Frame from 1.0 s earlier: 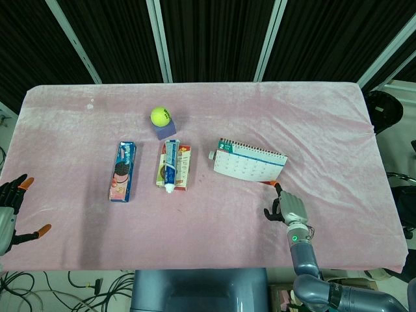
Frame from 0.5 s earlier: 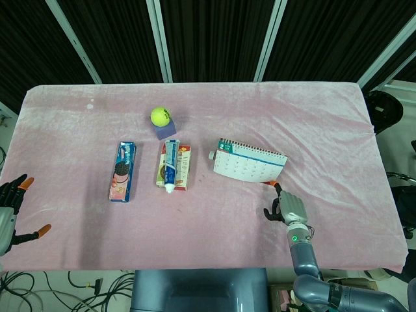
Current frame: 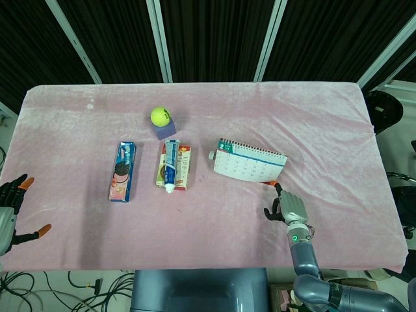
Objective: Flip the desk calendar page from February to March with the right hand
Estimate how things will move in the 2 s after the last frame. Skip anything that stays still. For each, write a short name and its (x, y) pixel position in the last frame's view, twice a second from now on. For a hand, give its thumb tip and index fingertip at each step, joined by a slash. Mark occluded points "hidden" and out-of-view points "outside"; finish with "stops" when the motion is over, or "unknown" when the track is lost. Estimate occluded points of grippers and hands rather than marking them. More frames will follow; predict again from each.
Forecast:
spiral-bound desk calendar: (249, 161) (249, 162) (249, 161) (251, 150) (251, 149)
right hand: (265, 209)/(270, 182) (264, 205)/(266, 181) (253, 192)/(253, 169) (252, 175)/(253, 142) (259, 173)/(261, 132)

